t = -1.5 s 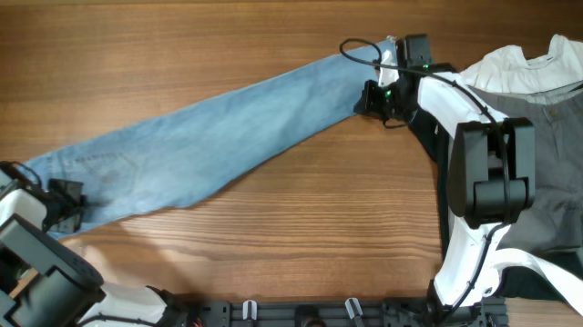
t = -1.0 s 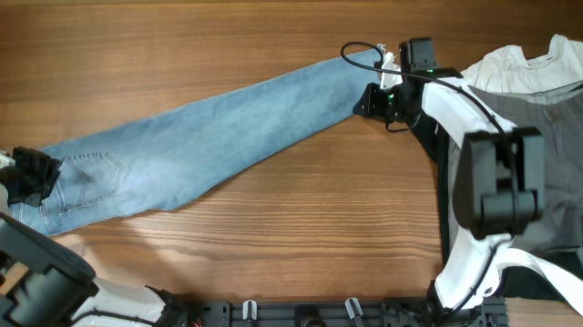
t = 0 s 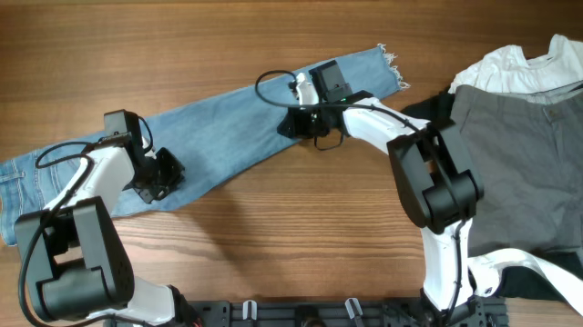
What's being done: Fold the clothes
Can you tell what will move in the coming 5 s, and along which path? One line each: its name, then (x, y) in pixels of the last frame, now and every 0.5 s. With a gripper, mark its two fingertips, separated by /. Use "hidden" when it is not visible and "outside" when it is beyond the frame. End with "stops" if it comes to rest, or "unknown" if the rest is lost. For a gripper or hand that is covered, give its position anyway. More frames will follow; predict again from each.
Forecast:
blue denim jeans: (186, 150) (181, 151) (176, 152) (171, 153) (207, 145) (243, 136) (313, 123) (308, 127) (288, 130) (281, 130) (280, 132)
robot's left gripper: (177, 186)/(182, 181) (147, 192)/(154, 183) (113, 205)/(119, 194) (114, 204)/(121, 193) (108, 197)/(115, 185) (95, 189)/(104, 176) (96, 186)/(105, 173) stops
robot's right gripper: (281, 130)/(282, 130) (342, 95)/(352, 101) (370, 83)/(385, 91) (346, 108)/(362, 112) (354, 114)/(354, 114) (395, 87)/(395, 87) (505, 7)/(505, 7) (355, 32)/(355, 32) (250, 81)/(251, 80) (226, 106)/(227, 106) (193, 130)/(218, 118)

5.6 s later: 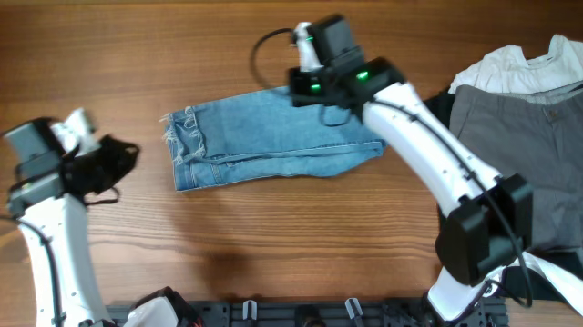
blue denim jeans: (281, 133) (281, 133) (280, 134) (280, 134) (283, 134) (284, 134) (284, 134) (284, 134) (284, 134) (256, 158) (246, 158)
robot's left gripper: (138, 151)/(142, 147) (223, 148)/(226, 147) (189, 166)/(191, 165) (203, 154)/(209, 151) (200, 173)/(206, 170) (155, 151)/(183, 134) (178, 179)/(203, 159) (183, 165)/(203, 152) (197, 159)/(202, 156) (169, 183)/(170, 182) (155, 139)/(156, 138)
robot's right gripper: (296, 89)/(297, 89) (343, 138)/(344, 139) (348, 145)/(348, 145) (288, 156)/(288, 156) (322, 161)/(323, 161) (322, 129)/(323, 129) (288, 140)/(289, 140) (273, 157)/(273, 157) (272, 157)/(273, 157) (276, 160)/(276, 160) (289, 129)/(291, 129)

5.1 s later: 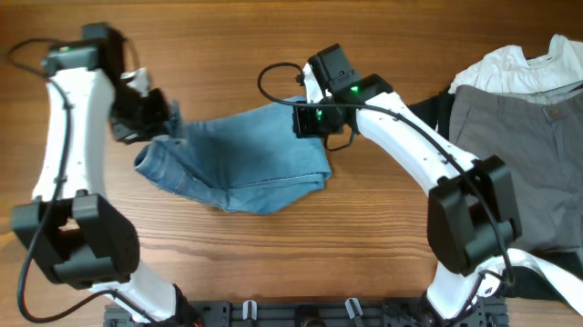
blue denim jeans: (244, 157) (257, 153) (268, 151) (275, 152) (286, 148) (293, 145) stops
robot's left gripper: (169, 136)/(170, 135) (190, 128)/(191, 128) (244, 113)/(246, 113) (266, 121)/(270, 120) (282, 110)/(290, 108) (292, 125)/(335, 122) (243, 97)/(243, 97) (252, 138)/(254, 137) (254, 143)/(260, 142) (246, 157)/(263, 153) (269, 170)/(269, 170)
robot's right gripper: (297, 131)/(299, 131) (308, 148)/(310, 148) (307, 148)/(309, 148) (316, 145)/(323, 147) (366, 85)/(378, 91) (364, 92)/(379, 97) (324, 122)/(327, 122) (354, 155)/(355, 155) (342, 95)/(344, 95) (328, 124)/(330, 124) (337, 101)/(342, 101)

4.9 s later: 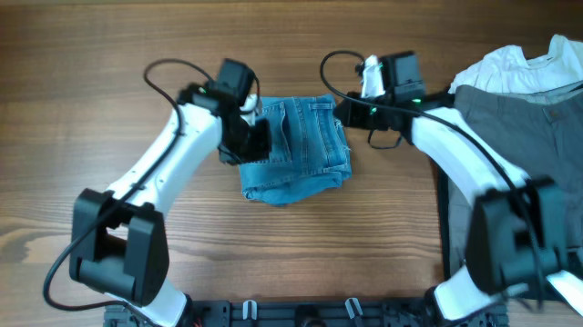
blue denim jeans: (294, 148) (283, 142) (273, 136) (274, 136) (273, 134) (271, 131) (271, 131) (271, 131) (277, 127) (280, 137) (194, 104)
robot's left gripper: (264, 157)/(267, 157) (240, 157)/(240, 157) (208, 112)/(232, 100) (240, 150)/(240, 150) (228, 129)/(229, 129) (214, 144)/(236, 120) (217, 157)/(249, 130) (232, 185)/(256, 155) (258, 160)/(274, 135) (265, 155)/(266, 154) (197, 108)/(199, 106)
robot's right gripper: (335, 110)/(339, 111) (330, 111)/(338, 111) (303, 134)/(309, 133) (312, 145)/(316, 145) (303, 121)/(312, 119) (308, 138)/(309, 138) (307, 139)/(309, 139) (307, 139)/(309, 139) (307, 139)/(309, 139) (309, 146)/(311, 147) (328, 104)/(330, 104)

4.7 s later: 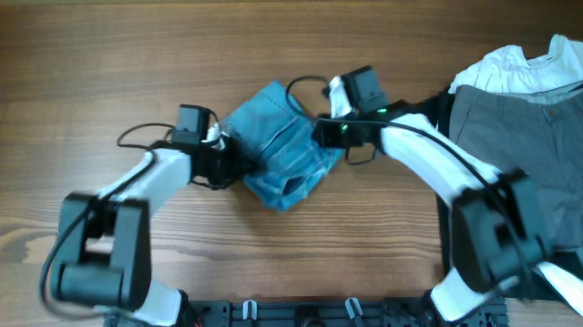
blue denim jeans: (280, 145) (137, 76) (115, 114) (105, 119) (95, 123) (92, 119) (98, 106) (100, 101) stops
robot's left gripper: (254, 167)/(255, 166) (131, 93)/(132, 91) (105, 136)/(106, 134) (88, 163)/(97, 133) (84, 168)/(84, 168) (83, 157)/(83, 157) (99, 141)/(104, 128) (88, 126)/(112, 104) (114, 157)/(170, 160) (107, 159)/(165, 160) (107, 159)/(165, 160)
robot's right gripper: (314, 135)/(316, 135) (328, 106)/(330, 106) (329, 112)/(332, 112) (330, 112)/(332, 112) (331, 111)/(333, 111) (332, 106)/(334, 106) (332, 112)/(338, 112) (358, 99)/(374, 97) (394, 130)/(446, 121) (388, 134)/(438, 130) (392, 136)/(448, 118)

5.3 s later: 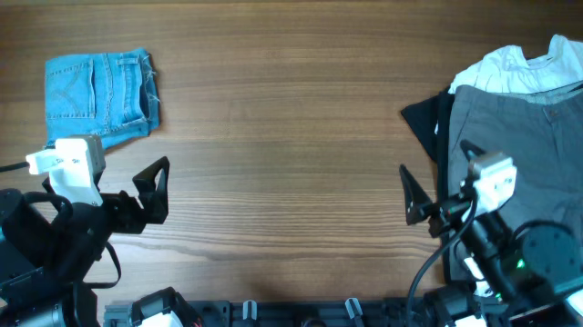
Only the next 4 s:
robot's left gripper: (106, 159)/(165, 160) (106, 159)/(164, 160) (106, 159)/(165, 160) (106, 159)/(165, 160) (119, 163)/(177, 169) (135, 155)/(193, 167) (154, 167)/(204, 176) (166, 171)/(211, 178) (167, 171)/(211, 178)
robot's right gripper: (401, 166)/(458, 143) (376, 189)/(423, 165) (366, 192)/(409, 166) stops

